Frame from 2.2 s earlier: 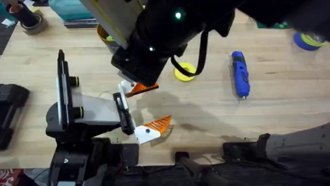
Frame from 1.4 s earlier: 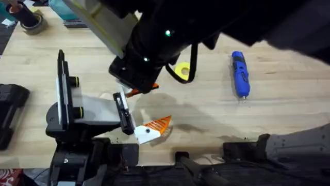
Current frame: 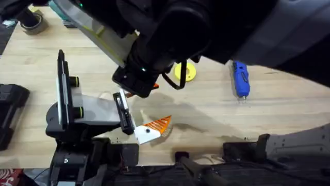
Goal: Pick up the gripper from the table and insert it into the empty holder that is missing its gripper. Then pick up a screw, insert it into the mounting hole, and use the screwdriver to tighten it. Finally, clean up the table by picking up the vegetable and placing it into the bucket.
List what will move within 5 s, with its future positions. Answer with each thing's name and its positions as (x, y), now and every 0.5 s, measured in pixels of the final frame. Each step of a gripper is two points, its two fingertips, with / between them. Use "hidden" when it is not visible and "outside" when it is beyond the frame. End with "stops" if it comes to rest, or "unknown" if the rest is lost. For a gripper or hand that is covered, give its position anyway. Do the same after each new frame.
right gripper: (132, 83)/(133, 81) (132, 84)/(133, 82) (132, 84)/(133, 82) (132, 85)/(133, 83) (130, 89)/(135, 79) (128, 91)/(136, 77) (129, 86)/(140, 63) (135, 78)/(147, 53) (152, 83)/(164, 50) (173, 91)/(179, 58) (191, 97)/(190, 66)

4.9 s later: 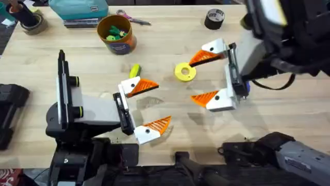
blue electric screwdriver: (241, 75) (241, 75) (241, 75) (241, 75) (241, 75) (241, 75) (241, 75) (241, 75) (240, 75) (243, 68) (239, 36)
small black screw: (133, 85) (133, 85) (134, 91) (138, 100) stops
left gripper: (159, 86)/(171, 116) (159, 86)/(171, 116) (161, 91)/(169, 110) (164, 98)/(165, 100) stops
right gripper: (191, 97)/(190, 66) (191, 97)/(189, 65) (196, 82)/(202, 56) (204, 57)/(224, 40) (223, 54)/(247, 48) (233, 60)/(258, 61) (229, 64)/(252, 65) (227, 67)/(247, 68) (230, 68)/(247, 69) (235, 59)/(249, 61) (238, 51)/(252, 53)

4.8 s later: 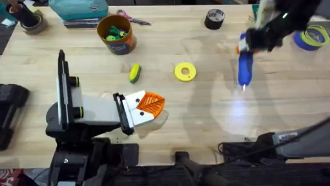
blue electric screwdriver: (245, 60) (228, 0) hidden (138, 3) (131, 10) (120, 22) (112, 32) (113, 37) (114, 41) (113, 46) (116, 50)
right gripper: (238, 51)/(252, 53) outside outside outside outside outside (86, 8)/(96, 2) (93, 24)/(100, 10) (100, 40)/(104, 18) (103, 53)/(107, 30) (108, 61)/(111, 38)

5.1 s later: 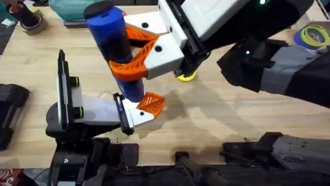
blue electric screwdriver: (117, 51) (117, 51) (117, 52) (117, 54) (117, 55) (117, 56) (117, 55) (116, 53) (125, 36) (170, 22) (215, 25)
right gripper: (109, 63)/(112, 39) (110, 63)/(112, 40) (110, 64)/(113, 40) (110, 64)/(113, 41) (110, 65)/(112, 42) (110, 65)/(112, 42) (110, 64)/(112, 41) (108, 61)/(111, 39) (111, 27)/(117, 17) (148, 6)/(160, 2) (195, 24)/(206, 12)

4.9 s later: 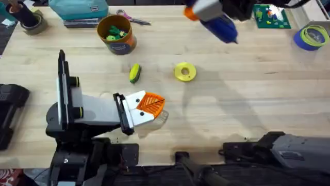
blue electric screwdriver: (211, 19) (224, 42) (228, 60) stops
small black screw: (138, 100) (138, 100) (138, 100) (136, 96) (126, 81) (113, 70) hidden hidden hidden hidden hidden
left gripper: (164, 98)/(165, 100) (164, 98)/(165, 100) (164, 98)/(165, 100) (163, 95)/(167, 105) (153, 79)/(168, 105) (138, 61)/(159, 83) (130, 56)/(149, 75) (122, 52)/(140, 67) (119, 62)/(142, 69) (122, 71)/(143, 73) (128, 73)/(137, 74)
right gripper: (187, 13)/(201, 5) (210, 48)/(216, 33) (216, 68)/(222, 51) (213, 72)/(222, 47) (210, 64)/(221, 40) outside outside (239, 51)/(249, 43) stops

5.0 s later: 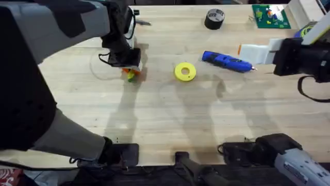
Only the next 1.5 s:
yellow and green toy corn: (133, 73) (123, 44) (102, 18) (110, 28)
left gripper: (129, 73)/(137, 74) (118, 42)/(127, 44) (97, 14)/(106, 15) (91, 20)/(115, 19)

